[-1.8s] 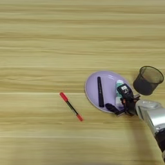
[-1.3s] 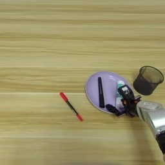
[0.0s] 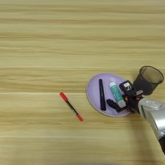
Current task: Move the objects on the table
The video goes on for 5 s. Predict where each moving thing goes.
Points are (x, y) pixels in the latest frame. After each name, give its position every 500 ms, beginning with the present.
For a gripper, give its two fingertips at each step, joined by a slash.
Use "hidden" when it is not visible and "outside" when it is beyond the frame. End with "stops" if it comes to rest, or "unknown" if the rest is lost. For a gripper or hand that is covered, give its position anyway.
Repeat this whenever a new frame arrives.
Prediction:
black robot gripper: (107, 100)/(122, 87) (102, 90)/(118, 77) (89, 84)/(107, 73) (82, 86)/(99, 74) (76, 96)/(92, 82) (71, 104)/(86, 88) (69, 111)/(83, 93) (68, 116)/(83, 99) (68, 122)/(82, 104) (69, 122)/(83, 105) (70, 121)/(83, 105)

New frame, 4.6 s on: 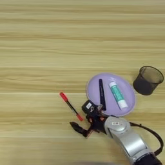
pen with red caps: (71, 106) (71, 106) (71, 106) (71, 106) (71, 106) (71, 106) (71, 106) (71, 107) (70, 108) (68, 108) (69, 109)
black robot gripper: (70, 122)/(83, 105) (70, 121)/(83, 105) (69, 119)/(82, 103) (68, 120)/(80, 104) (67, 120)/(79, 104) (67, 119)/(79, 104) (69, 117)/(78, 105) (71, 115)/(77, 108) (72, 114)/(75, 110) (72, 113)/(73, 111) (73, 114)/(74, 112)

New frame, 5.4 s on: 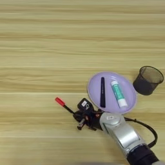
pen with red caps: (69, 110) (71, 104) (72, 99) (76, 92) (87, 84) (92, 85) (93, 87) (93, 89) (94, 90) stops
black robot gripper: (73, 115)/(75, 113) (75, 110)/(76, 108) (76, 105)/(78, 103) (79, 99)/(81, 97) (89, 90)/(91, 88) (94, 91)/(96, 89) (95, 93)/(97, 91) (94, 95)/(97, 93) (93, 96)/(99, 92) (91, 95)/(101, 88) (88, 92)/(103, 83)

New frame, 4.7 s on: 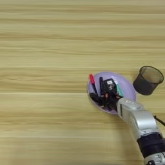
black robot gripper: (90, 94)/(103, 86) (87, 91)/(104, 81) (86, 90)/(104, 79) (89, 88)/(107, 77) (93, 84)/(112, 75) (102, 85)/(120, 77) (105, 88)/(123, 80) (106, 91)/(123, 84) (106, 93)/(123, 86) (106, 95)/(123, 87) (107, 94)/(123, 88)

